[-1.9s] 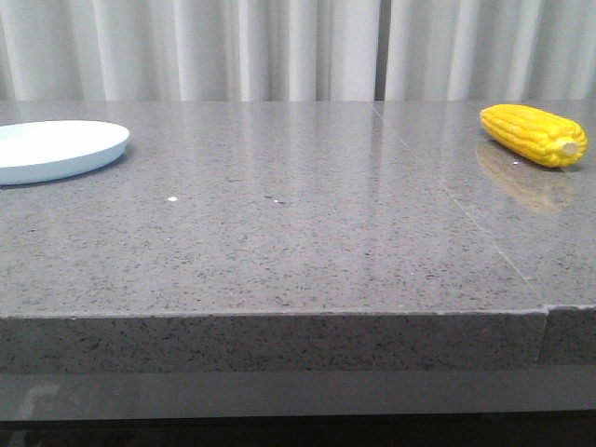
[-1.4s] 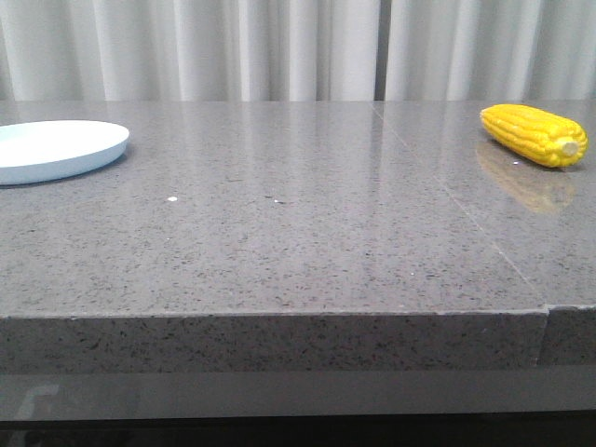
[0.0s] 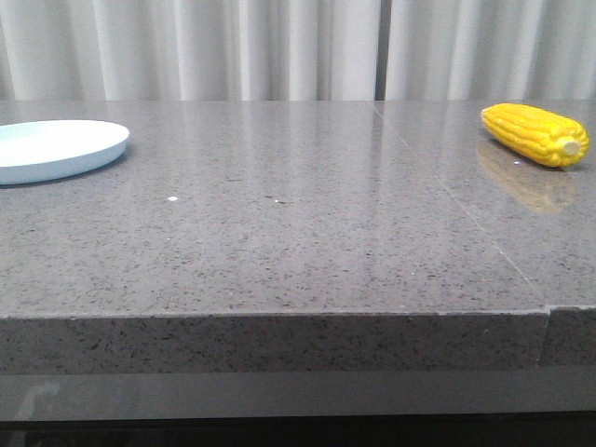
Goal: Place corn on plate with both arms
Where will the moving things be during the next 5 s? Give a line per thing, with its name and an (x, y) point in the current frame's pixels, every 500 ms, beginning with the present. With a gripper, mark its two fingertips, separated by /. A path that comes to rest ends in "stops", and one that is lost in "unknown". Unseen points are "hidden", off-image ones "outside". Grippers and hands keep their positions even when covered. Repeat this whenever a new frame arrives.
light blue plate: (36, 153) (36, 153) (36, 153) (36, 153) (36, 153) (36, 153) (38, 152) (44, 150) (129, 93) (203, 110) (272, 145)
robot's left gripper: outside outside outside outside outside outside outside outside (44, 53)/(45, 53) (159, 61)/(160, 60) (194, 118)/(195, 117)

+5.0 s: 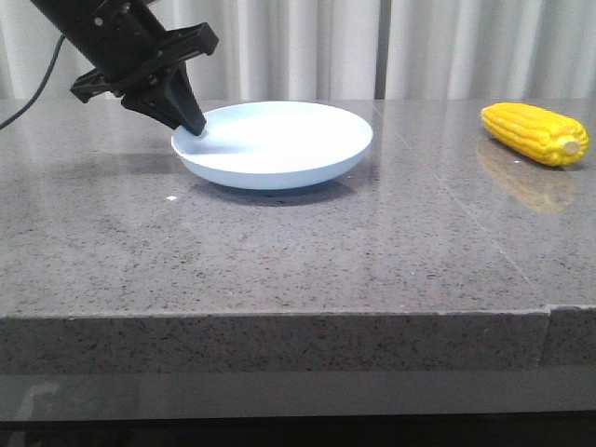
light blue plate: (272, 145) (275, 163) stops
robot's left gripper: (194, 118)/(195, 117) (184, 126)/(206, 118) (151, 53)/(180, 45) outside outside outside outside stops
robot's right gripper: outside outside outside outside outside outside outside outside outside (552, 47)/outside (512, 123)/(574, 125)

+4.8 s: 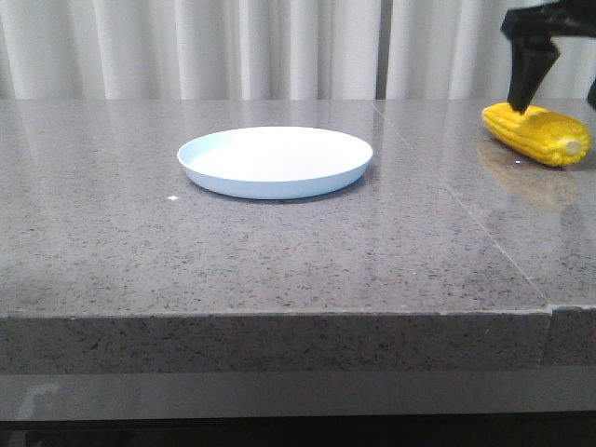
yellow corn cob: (535, 135) (537, 131) (515, 94) (381, 45) (314, 101) (291, 137) (289, 145) stops
robot's right gripper: (524, 95)/(591, 96) (524, 128)/(562, 129) (512, 78)/(552, 79) (365, 26)/(407, 34) (289, 84)/(331, 94) (271, 114)/(325, 125) (296, 32)/(356, 44) outside outside outside outside

